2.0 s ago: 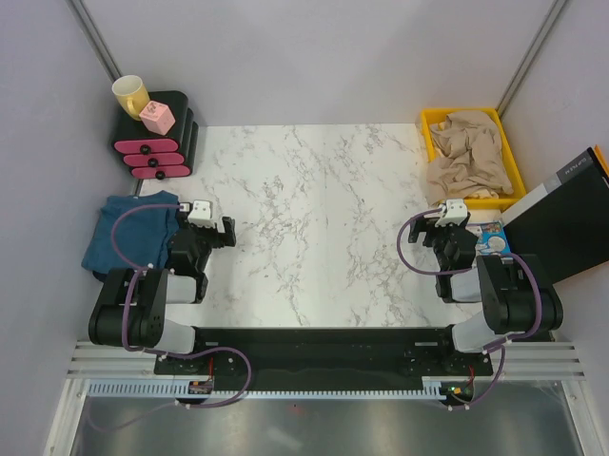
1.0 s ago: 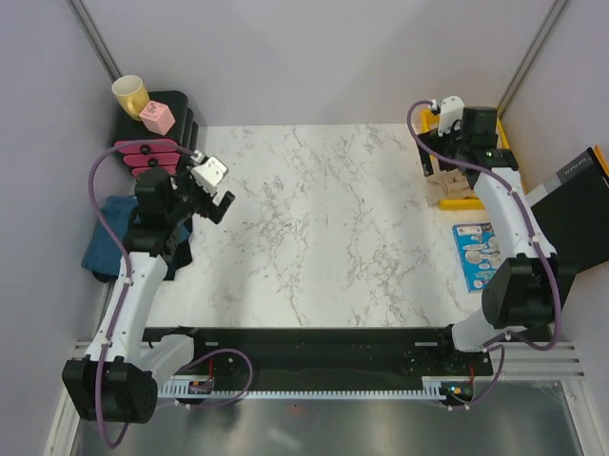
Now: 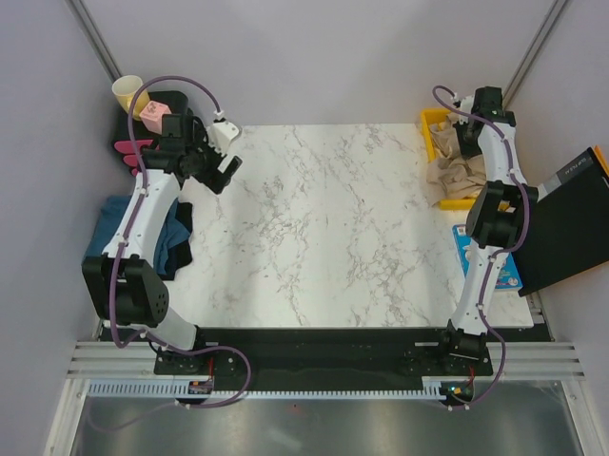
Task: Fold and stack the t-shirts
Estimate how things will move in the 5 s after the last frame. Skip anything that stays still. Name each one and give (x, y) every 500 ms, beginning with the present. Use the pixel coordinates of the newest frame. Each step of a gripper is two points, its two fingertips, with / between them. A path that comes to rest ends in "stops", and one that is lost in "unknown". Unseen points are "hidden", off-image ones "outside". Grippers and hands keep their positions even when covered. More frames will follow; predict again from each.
tan t-shirt: (468, 157) (468, 157) (468, 157) (468, 153) (469, 133) (470, 92) (501, 108) (490, 145) (493, 120) (498, 90) (514, 64)
robot's left gripper: (205, 160)/(229, 181) (214, 166)/(236, 187) (219, 166)/(241, 188) (220, 166)/(241, 188) (239, 162)/(257, 186) (270, 145)/(285, 171) (269, 153)/(283, 179) (264, 152)/(279, 179) (264, 151)/(279, 177) (264, 146)/(281, 172) (258, 138)/(277, 162)
robot's right gripper: (467, 157)/(467, 157) (477, 143)/(481, 142) (466, 149)/(485, 143) (477, 153)/(477, 153) (503, 94)/(503, 94) (506, 35)/(506, 35) (525, 61)/(525, 61) (508, 99)/(508, 99) (514, 71)/(514, 71) (533, 8)/(533, 8) outside

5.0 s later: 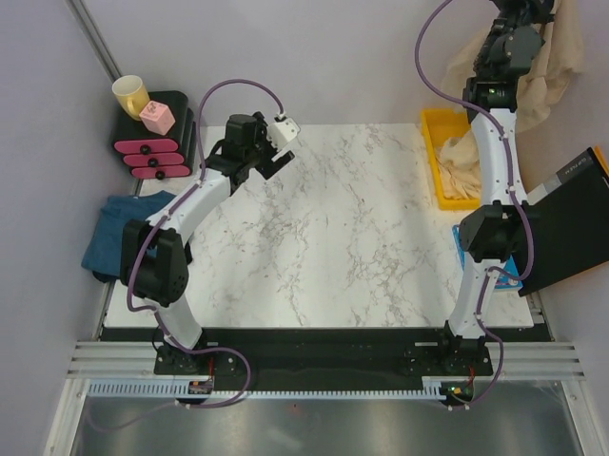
tan t-shirt: (516, 62) (462, 95) (329, 109) (338, 188) (340, 187) (336, 181) (317, 146) (309, 156) (305, 170) stops
cream t-shirt: (476, 166) (462, 169) (468, 169) stops
robot's left gripper: (257, 136)/(277, 160) (260, 140)/(279, 165) (259, 147)/(277, 172) (256, 148)/(275, 172) (298, 168)/(307, 190) (288, 162)/(288, 162) (258, 99)/(258, 99) (239, 103)/(239, 103) (248, 108)/(248, 108) stops
robot's right gripper: outside outside (362, 43)/(362, 43) (357, 141)/(357, 141) (362, 138)/(362, 138) (375, 140)/(375, 140) (371, 92)/(371, 92) (387, 117)/(407, 97) (413, 166)/(429, 151) (416, 173)/(431, 152) (419, 182)/(428, 159)

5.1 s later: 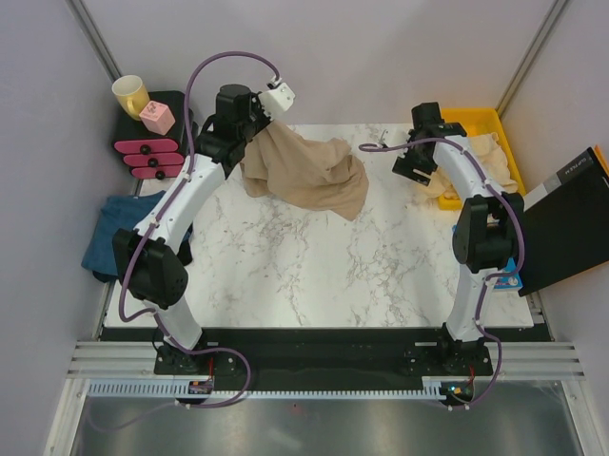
tan t-shirt: (304, 171) (304, 172) (304, 172) (304, 172) (304, 173) (304, 174) (303, 174) (311, 156) (328, 118) (338, 108) (347, 162)
robot's left gripper: (251, 111)/(251, 111) (253, 112)/(253, 112) (254, 112)/(254, 112) (255, 113)/(255, 113) (257, 113)/(257, 113) (256, 118)/(256, 118) (255, 120)/(255, 120) (246, 116)/(246, 116) (246, 90)/(246, 90) (238, 45)/(238, 45) (244, 141)/(244, 141)
robot's right gripper: (423, 181)/(432, 158) (446, 144)/(446, 144) (494, 138)/(508, 122) (450, 127)/(471, 110) (374, 192)/(383, 176) (349, 200)/(356, 185) (353, 204)/(353, 203) (401, 158)/(401, 158) (455, 62)/(455, 62) (476, 28)/(476, 28) (459, 86)/(459, 86)

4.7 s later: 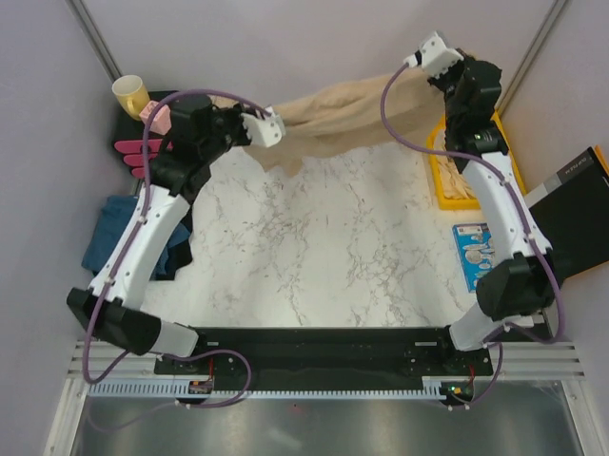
tan t-shirt: (338, 119) (357, 203) (350, 210) stops
robot's left gripper: (243, 108)/(243, 108) (254, 156)/(254, 156) (245, 186)/(251, 213) (255, 190)/(258, 200) (267, 238)/(267, 239) (272, 233)/(272, 233) (272, 239)/(272, 240) (275, 240)/(275, 241) (274, 232)/(272, 242) (274, 238)/(272, 247) (275, 234)/(274, 243)
robot's right gripper: (472, 57)/(472, 57) (441, 96)/(441, 96) (418, 134)/(418, 134) (416, 136)/(416, 136) (414, 130)/(414, 130) stops

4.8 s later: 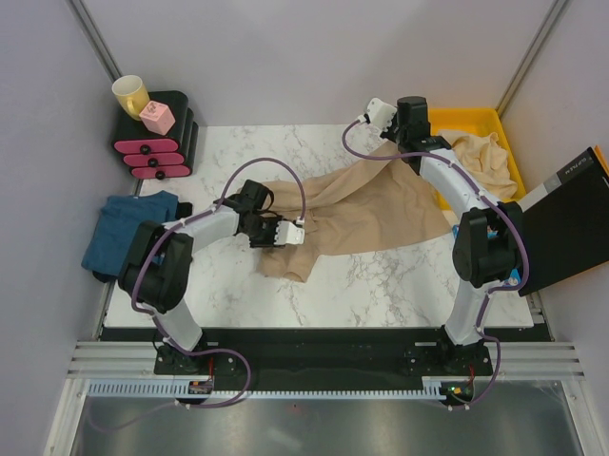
tan t-shirt: (347, 212) (347, 212) (347, 210) (347, 207) (345, 198) (332, 141) (324, 84) (316, 123) (311, 163) (321, 173) (323, 132)
robot's left gripper: (275, 237)/(274, 246) (276, 235)/(275, 243) (277, 228)/(276, 237) (276, 229)/(276, 229) (262, 116)/(262, 116) (233, 39)/(233, 39) outside (198, 12)/(198, 12) (186, 92)/(186, 92) (176, 69)/(176, 69) (195, 25)/(195, 25)
robot's right gripper: (413, 126)/(413, 126) (413, 125)/(413, 125) (413, 124)/(413, 124) (413, 124)/(413, 124) (419, 108)/(419, 108) (456, 49)/(456, 49) (481, 16)/(481, 16) (450, 59)/(450, 59) (447, 117)/(447, 117) (435, 81)/(435, 81) (434, 48)/(434, 48)

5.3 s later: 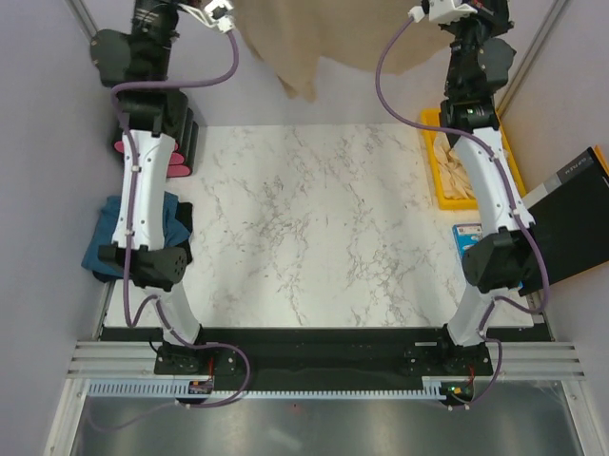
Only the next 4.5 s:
tan t-shirt: (333, 19) (314, 144) (321, 182) (314, 182) (312, 170) (321, 135) (340, 72) (323, 99) (308, 144) (308, 107)
robot's left gripper: outside (210, 155)/(210, 155) (205, 200)/(205, 200) (201, 139)/(201, 139) (169, 101)/(169, 101) outside outside (129, 11)/(129, 11) (129, 9)/(129, 9) (170, 5)/(170, 5)
robot's right gripper: outside (430, 141)/(430, 141) (438, 201)/(438, 201) (436, 197)/(436, 197) (469, 118)/(469, 118) (501, 47)/(501, 47) (523, 10)/(523, 10) (479, 58)/(479, 58) (471, 62)/(471, 62) (436, 43)/(436, 43)

